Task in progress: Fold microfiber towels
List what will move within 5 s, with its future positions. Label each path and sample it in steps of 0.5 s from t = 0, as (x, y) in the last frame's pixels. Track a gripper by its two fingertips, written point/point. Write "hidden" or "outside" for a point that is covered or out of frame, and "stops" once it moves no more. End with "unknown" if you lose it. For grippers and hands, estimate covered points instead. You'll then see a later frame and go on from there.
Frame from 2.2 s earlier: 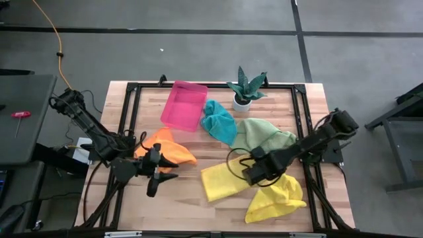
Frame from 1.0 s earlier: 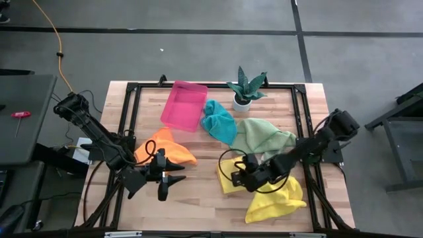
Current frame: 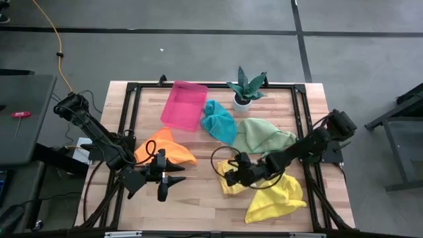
pale yellow microfiber towel: (236, 176) (236, 176) (236, 176) (236, 176) (236, 176) (235, 172) (227, 170) (219, 174) (216, 176) stops
robot's left gripper: (185, 170)/(186, 178) (186, 170)/(186, 178) (186, 170)/(187, 178) (186, 171)/(187, 179) (186, 171)/(187, 179) (184, 158)/(184, 167) (188, 131)/(188, 142) (211, 144)/(208, 158) (222, 160)/(217, 173) (216, 166)/(211, 178) (215, 169)/(208, 180)
robot's right gripper: (224, 176)/(230, 174) (250, 171)/(256, 167) (247, 174)/(253, 170) (243, 177)/(249, 174) (247, 173)/(248, 173) (244, 169)/(244, 169) (230, 167)/(230, 167) (225, 174)/(225, 174) (221, 176)/(221, 176) (220, 177)/(220, 177) (219, 166)/(219, 166)

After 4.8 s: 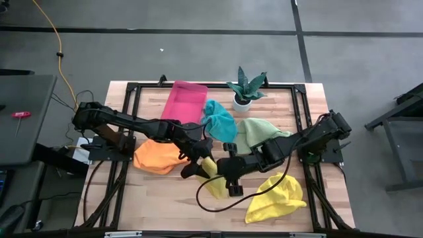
pale yellow microfiber towel: (214, 177) (214, 172) (212, 168) (207, 150) (197, 125) (188, 100) (189, 97) (189, 103) (188, 101) stops
robot's left gripper: (215, 167)/(209, 179) (218, 166)/(212, 177) (215, 167)/(215, 167) (202, 146)/(202, 146) (179, 106)/(179, 106) (187, 97)/(187, 97) (192, 97)/(192, 97) (187, 95)/(187, 95) (190, 96)/(190, 96) (187, 93)/(189, 94) (182, 81)/(188, 84)
robot's right gripper: (217, 172)/(217, 172) (221, 166)/(221, 166) (220, 166)/(220, 166) (230, 158)/(232, 149) (256, 153)/(261, 144) (258, 154)/(263, 148) (256, 152)/(261, 146) (251, 144)/(256, 140) (250, 136)/(255, 134) stops

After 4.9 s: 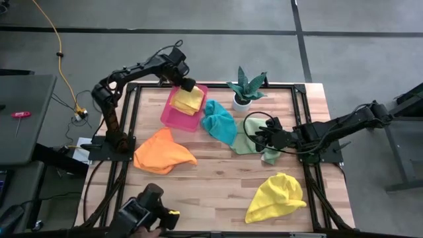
light green microfiber towel: (262, 139) (262, 139) (262, 139) (262, 139) (260, 139) (261, 141) (263, 143) (265, 145) (236, 165) (235, 168) (235, 170)
robot's left gripper: (183, 86)/(188, 88) (184, 81)/(186, 83) (207, 100)/(207, 100) (196, 109)/(196, 109) (193, 124)/(193, 124) (191, 130)/(191, 130) (191, 129)/(191, 129) (190, 126)/(190, 126) (191, 125)/(191, 125) (206, 129)/(206, 130) (232, 134)/(234, 141)
robot's right gripper: (249, 136)/(255, 133) (249, 136)/(255, 133) (250, 133)/(255, 130) (244, 141)/(248, 136) (237, 152)/(241, 146) (227, 156)/(231, 150) (240, 152)/(240, 152) (242, 146)/(242, 146) (245, 187)/(245, 187) (264, 188)/(264, 188) (263, 189)/(263, 189)

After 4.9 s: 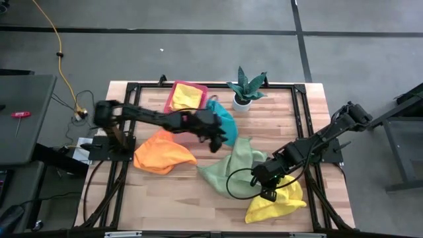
light green microfiber towel: (235, 170) (234, 170) (234, 171) (233, 164) (231, 155) (224, 129) (222, 134) (221, 140) (221, 146) (227, 159) (219, 172)
robot's left gripper: (227, 135)/(229, 141) (247, 136)/(250, 144) (245, 137)/(248, 144) (241, 144)/(242, 148) (236, 124)/(236, 124) (206, 97)/(206, 97) (195, 119)/(195, 119) (178, 133)/(178, 133) (193, 131)/(193, 131) (209, 158)/(209, 158) (202, 165)/(202, 165)
robot's right gripper: (263, 189)/(263, 189) (261, 189)/(261, 189) (261, 189)/(261, 189) (260, 189)/(260, 189) (259, 184)/(259, 184) (256, 145)/(256, 145) (255, 129)/(255, 129) (252, 142)/(252, 142) (261, 126)/(261, 126) (254, 141)/(254, 141) (251, 164)/(251, 164)

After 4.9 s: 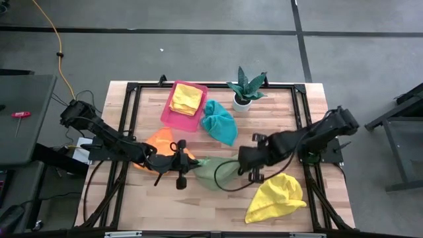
light green microfiber towel: (219, 172) (221, 172) (222, 172) (220, 172) (218, 172) (216, 172) (215, 172) (218, 163) (221, 151) (223, 140) (223, 122)
robot's left gripper: (202, 165)/(202, 165) (200, 172)/(200, 172) (198, 176)/(198, 183) (193, 173)/(191, 183) (186, 166)/(185, 176) (179, 168)/(177, 175) (181, 169)/(181, 176) (180, 172)/(180, 175) (180, 172)/(180, 172) (180, 118)/(180, 118) (166, 98)/(166, 98)
robot's right gripper: (250, 161)/(250, 161) (253, 178)/(253, 178) (252, 178)/(252, 178) (252, 179)/(252, 179) (252, 179)/(252, 179) (250, 178)/(250, 178) (250, 178)/(250, 178) (250, 178)/(250, 178) (253, 180)/(253, 180) (266, 135)/(266, 135) (276, 115)/(276, 115)

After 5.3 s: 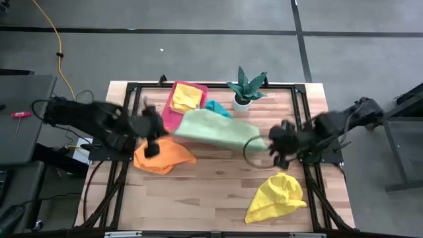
light green microfiber towel: (221, 130) (221, 157) (223, 163) (224, 169) (225, 168) (226, 166) stops
teal microfiber towel: (219, 122) (219, 124) (220, 128) (221, 131) stops
robot's left gripper: (170, 137)/(170, 137) (174, 189)/(174, 189) (170, 212)/(170, 212) (176, 185)/(176, 185) (183, 161)/(183, 161) (186, 151)/(186, 151) (186, 144)/(186, 144) (186, 143)/(187, 144) (181, 138)/(184, 143) (191, 135)/(194, 139) (188, 137)/(192, 138)
robot's right gripper: (269, 150)/(269, 150) (264, 187)/(264, 187) (268, 200)/(268, 200) (267, 184)/(267, 184) (268, 168)/(268, 168) (270, 155)/(270, 155) (269, 154)/(269, 154) (269, 155)/(269, 154) (274, 152)/(278, 144) (275, 155)/(281, 147) (275, 155)/(280, 147)

